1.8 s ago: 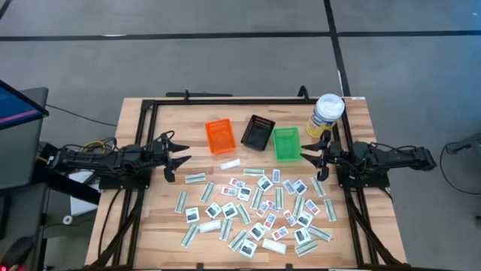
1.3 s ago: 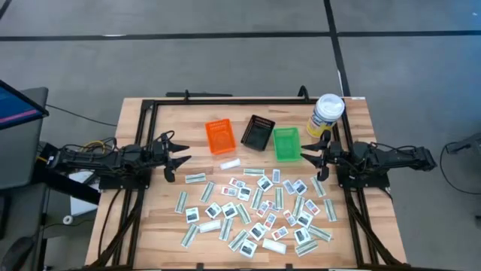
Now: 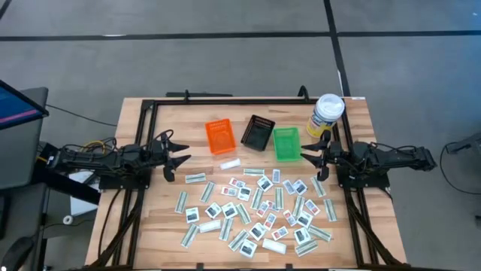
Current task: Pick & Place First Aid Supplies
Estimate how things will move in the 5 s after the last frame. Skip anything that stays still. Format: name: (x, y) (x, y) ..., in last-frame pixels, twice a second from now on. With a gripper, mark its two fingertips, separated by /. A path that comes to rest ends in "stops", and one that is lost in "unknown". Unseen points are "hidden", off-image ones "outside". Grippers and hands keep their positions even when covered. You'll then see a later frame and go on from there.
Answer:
green-striped bandage strip: (195, 178) (195, 178) (195, 178) (195, 178) (197, 177) (201, 173) (205, 172) (212, 169) (213, 168) (214, 166) (217, 166)
robot's left gripper: (189, 147)/(191, 155) (194, 152)/(194, 160) (205, 164)/(206, 173) (201, 168)/(203, 177) (202, 170)/(202, 172) (204, 167)/(204, 167) (207, 166)/(207, 167) (215, 163)/(215, 163) (215, 163)/(215, 163) (216, 160)/(216, 160) (218, 157)/(219, 158)
robot's right gripper: (301, 153)/(301, 147) (301, 152)/(302, 146) (305, 146)/(306, 140) (301, 151)/(302, 143) (301, 151)/(302, 144) (298, 158)/(298, 153) (287, 160)/(288, 155) (263, 163)/(264, 159) (226, 168)/(228, 163) (221, 162)/(223, 158) (221, 162)/(222, 159)

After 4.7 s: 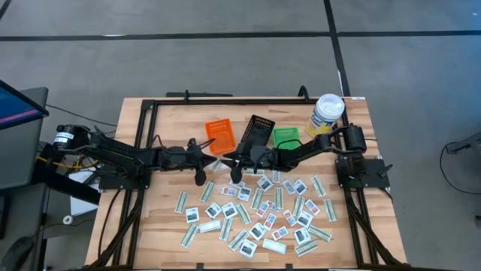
green-striped bandage strip: (215, 166) (217, 166) (229, 162) (252, 155) (278, 150) (288, 149) hidden hidden (286, 150) stops
robot's left gripper: (217, 159)/(217, 159) (218, 157)/(219, 158) (218, 159)/(219, 162) (218, 166)/(219, 169) (218, 167)/(219, 170) (218, 166)/(219, 170) (218, 166)/(219, 170) (220, 170)/(220, 175) (221, 164)/(223, 173) (222, 168)/(223, 169) (225, 171)/(225, 171)
robot's right gripper: (221, 161)/(223, 157) (221, 161)/(221, 160) (226, 162)/(226, 162) (263, 148)/(264, 148) (285, 146)/(285, 146) (288, 147)/(289, 146) (283, 145)/(287, 139) (268, 154)/(272, 145) (252, 167)/(254, 159) (242, 170)/(244, 162) (243, 176)/(245, 168)

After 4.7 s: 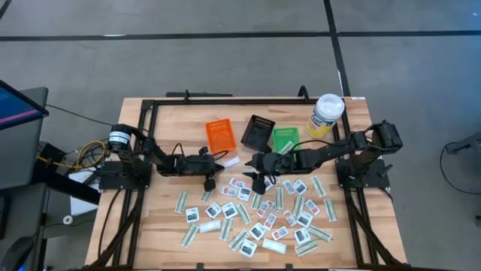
white bandage strip: (230, 163) (235, 174) (235, 178) (236, 180) (236, 179) (252, 159) (276, 143) hidden hidden (284, 145) (284, 146)
robot's left gripper: (222, 168)/(223, 168) (227, 177)/(227, 177) stops
robot's right gripper: (243, 174)/(245, 166) (243, 178)/(243, 170) (239, 182)/(239, 173) (239, 184)/(238, 177) (239, 181)/(239, 180) (252, 164)/(252, 164) (282, 142)/(282, 142) (284, 144)/(285, 143) (281, 146)/(286, 142) (263, 162)/(266, 154) (249, 177)/(250, 169)

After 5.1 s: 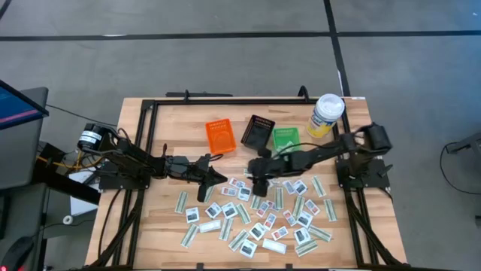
green-striped bandage strip: (254, 172) hidden hidden hidden hidden hidden hidden (284, 141) stops
robot's right gripper: (247, 178)/(248, 171) (243, 175)/(245, 169) (244, 172)/(244, 172) (248, 160)/(248, 160) (276, 147)/(276, 147) (290, 137)/(291, 137) (283, 137)/(283, 137) (280, 142)/(285, 139) (268, 186)/(270, 179) (277, 196)/(280, 187) (278, 194)/(280, 187)

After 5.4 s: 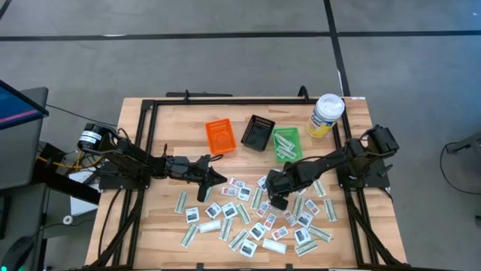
green-striped bandage strip: (207, 191) (207, 191) (207, 191) (207, 191) (207, 191) (207, 191) (215, 184) (225, 176) (232, 171) (239, 166) (254, 156)
robot's left gripper: (228, 180)/(228, 181) (228, 180)/(227, 181) (227, 180)/(227, 181) (227, 181)/(227, 182) (229, 185)/(228, 192) (206, 181)/(207, 186) (210, 182)/(211, 184) (227, 174)/(227, 174) (231, 165)/(231, 165) stops
robot's right gripper: (278, 190)/(278, 190) (288, 154)/(288, 153) (290, 139)/(291, 138) (285, 147)/(288, 141) (279, 164)/(282, 158) (273, 183)/(275, 176) (273, 180)/(274, 174) (261, 173)/(263, 167) (241, 174)/(242, 168) (228, 171)/(229, 167) (229, 169)/(229, 169)

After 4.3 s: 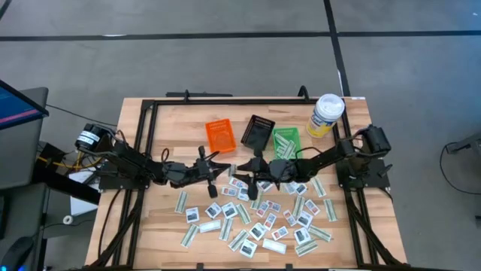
green-striped bandage strip: (232, 170) (248, 160) (264, 150) (280, 140) (286, 145) stops
green-striped bandage strip: (181, 202) (181, 202) (181, 202) (181, 202) (181, 202) (181, 202) (181, 202) hidden hidden (198, 183) (222, 170)
robot's left gripper: (231, 165)/(231, 165) (231, 165)/(231, 165) (230, 165)/(231, 167) (230, 165)/(231, 169) (230, 165)/(231, 169) (229, 167)/(230, 172) (211, 174)/(213, 182) (185, 188)/(187, 194) (183, 191)/(184, 194) (206, 175)/(206, 175) (219, 163)/(219, 163)
robot's right gripper: (232, 175)/(233, 169) (228, 169)/(229, 169) (240, 164)/(240, 164) (277, 146)/(277, 146) (284, 147)/(285, 145) (282, 148)/(286, 143) (279, 164)/(282, 158) (272, 177)/(274, 170) (272, 177)/(274, 170) (262, 174)/(264, 168) (240, 173)/(241, 167)

